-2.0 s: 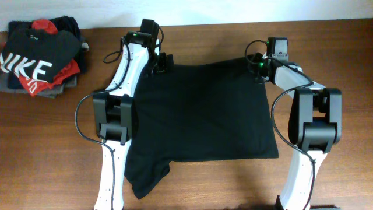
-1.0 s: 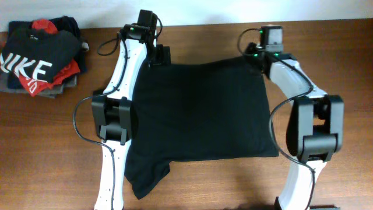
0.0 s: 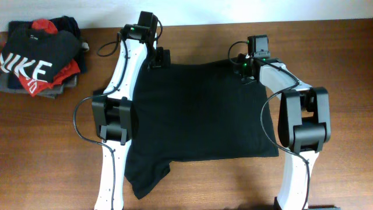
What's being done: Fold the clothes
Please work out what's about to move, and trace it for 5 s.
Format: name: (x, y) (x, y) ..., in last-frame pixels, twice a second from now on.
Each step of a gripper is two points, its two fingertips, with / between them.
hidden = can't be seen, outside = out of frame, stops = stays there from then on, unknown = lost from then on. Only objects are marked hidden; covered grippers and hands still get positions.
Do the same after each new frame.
black t-shirt: (186, 114) (188, 112) (193, 109) (193, 109) (193, 109) (193, 109) (193, 110) (191, 111) stops
robot's left gripper: (143, 67)/(167, 64) (143, 67)/(167, 64) (142, 67)/(167, 64) (135, 65)/(161, 64) (143, 75)/(152, 75) (158, 93)/(158, 93) (158, 97)/(158, 97) (148, 100)/(148, 100) (143, 81)/(144, 81) (137, 70)/(159, 66) (107, 82)/(140, 76)
robot's right gripper: (241, 66)/(241, 66) (252, 63)/(252, 63) (260, 63)/(260, 63) (270, 64)/(273, 66) (278, 66)/(281, 67) (258, 85)/(258, 85) (258, 82)/(258, 83) (263, 84)/(263, 84) (266, 83)/(266, 83) (273, 69)/(298, 85) (275, 81)/(302, 97)

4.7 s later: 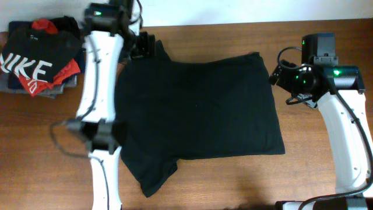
robot's left gripper: (131, 60)/(155, 56) (103, 108)/(137, 98) (123, 170)/(149, 153) (128, 194)/(149, 174) (138, 196)/(156, 180) (145, 191)/(152, 185) (147, 189)/(151, 186) stops
robot's right gripper: (275, 78)/(302, 94) (271, 76)/(298, 93) (269, 74)/(295, 90) (268, 73)/(294, 89) (268, 72)/(294, 89) (268, 75)/(294, 91) (275, 100)/(300, 118) (268, 129)/(287, 152) (280, 133)/(294, 158) (273, 142)/(287, 164) (272, 146)/(280, 159)

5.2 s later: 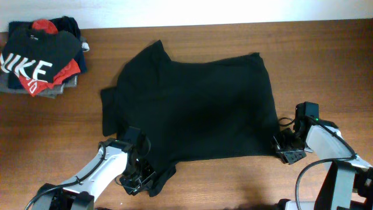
black t-shirt: (190, 112) (189, 113) (188, 114) (188, 110) (187, 104) (188, 99) (188, 96) stops
robot's left gripper: (149, 188)/(150, 187) (148, 189)/(148, 189) (142, 186)/(143, 186) (140, 167)/(140, 166) (140, 154)/(140, 153) (135, 129)/(136, 129) (130, 121)/(130, 121) (128, 117)/(128, 116) (129, 111)/(129, 111) (127, 107)/(130, 105) (125, 106)/(128, 103)
robot's right gripper: (272, 147)/(278, 157) (273, 150)/(274, 152) (274, 150)/(274, 150) (276, 139)/(276, 139) (276, 124)/(276, 124) (275, 120)/(275, 120) (273, 113)/(273, 113) (266, 106)/(266, 106) (270, 105)/(270, 106) (271, 105)/(271, 105) (271, 101)/(272, 102)

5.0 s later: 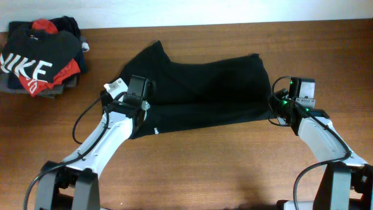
robot's left gripper: (125, 106)/(128, 103) (119, 110)/(134, 99) (112, 105)/(134, 94) (134, 114)/(149, 107) (123, 111)/(138, 104) (128, 111)/(139, 105) (134, 100)/(134, 100) (135, 86)/(137, 84) (124, 94)/(147, 82) (131, 115)/(137, 112) (125, 121)/(127, 120)
robot's right gripper: (271, 101)/(272, 102) (266, 94)/(274, 112) (266, 95)/(274, 110) (259, 104)/(264, 113) (258, 108)/(264, 118) (258, 108)/(264, 118) (259, 107)/(265, 118) (260, 107)/(266, 118) (259, 107)/(266, 118) (234, 94)/(242, 101) (249, 105)/(249, 105)

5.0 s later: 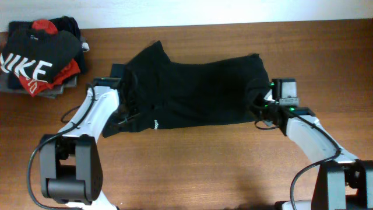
robot's left gripper: (125, 121)/(127, 120) (117, 121)/(117, 121) (128, 100)/(128, 100) (141, 113)/(141, 113) (136, 120)/(136, 120) (126, 121)/(126, 121) (115, 120)/(115, 120) (110, 112)/(131, 102) (140, 111)/(161, 98) (148, 112)/(165, 100) (148, 114)/(163, 102)
robot's right gripper: (249, 105)/(249, 105) (260, 113)/(260, 113) (261, 113)/(261, 113) (264, 113)/(264, 113) (267, 115)/(267, 115) (274, 113)/(274, 113) (285, 113)/(285, 113) (280, 91)/(283, 94) (243, 86)/(264, 100) (242, 90)/(264, 103) (241, 94)/(263, 106)

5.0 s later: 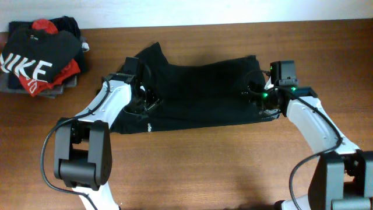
robot's left gripper: (148, 114)/(163, 102) (144, 113)/(156, 103) (144, 114)/(157, 103) (145, 113)/(158, 102) (148, 113)/(157, 105) (153, 107)/(153, 107) (154, 96)/(154, 96) (144, 97)/(162, 81) (132, 95)/(151, 79) (132, 88)/(149, 74) (137, 84)/(147, 75)

